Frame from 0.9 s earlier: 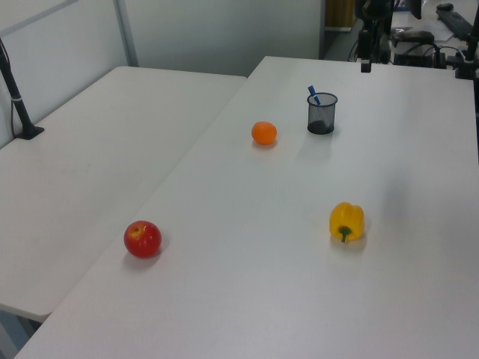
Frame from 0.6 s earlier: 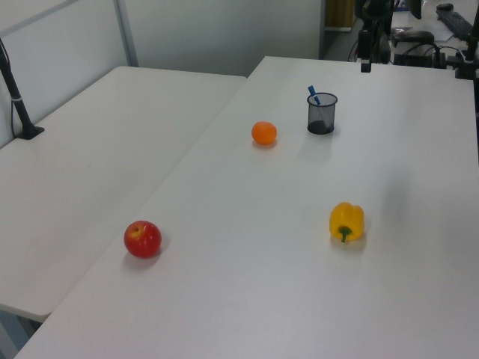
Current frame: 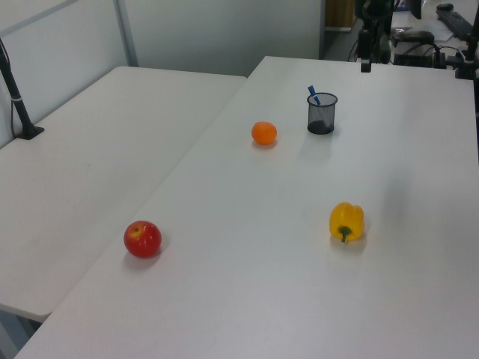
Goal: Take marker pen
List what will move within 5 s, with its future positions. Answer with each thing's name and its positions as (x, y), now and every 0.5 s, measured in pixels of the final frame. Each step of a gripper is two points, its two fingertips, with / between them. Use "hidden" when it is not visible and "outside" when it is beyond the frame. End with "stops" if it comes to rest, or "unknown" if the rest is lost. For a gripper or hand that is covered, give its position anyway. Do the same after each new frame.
gripper: (374, 54)/(365, 71) (374, 54)/(365, 71) (373, 55)/(365, 73) (373, 56)/(365, 73) (372, 56)/(362, 72) (363, 54)/(350, 69) (348, 54)/(333, 68) (333, 63)/(316, 75) (323, 76)/(309, 87) (316, 86)/(308, 92) (312, 88)/(306, 91)

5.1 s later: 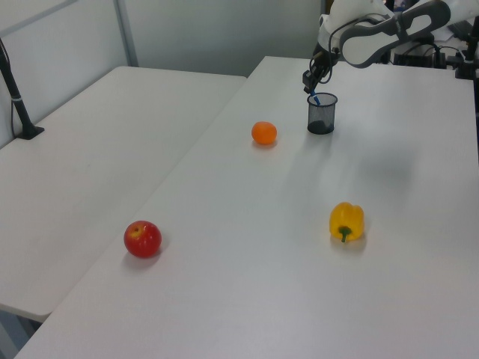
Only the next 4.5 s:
blue and white marker pen: (320, 108) (319, 101) (319, 67) (323, 69) (338, 105) (347, 135) (346, 151) (333, 168) (328, 175) (327, 178)
gripper: (311, 88)/(307, 91) (310, 83)/(306, 86) (310, 43)/(307, 45) (311, 44)/(308, 46) (318, 86)/(315, 89) (323, 122)/(321, 126) (321, 139)/(319, 142) (323, 134)/(317, 145) (323, 117)/(313, 135) (354, 78)/(344, 95)

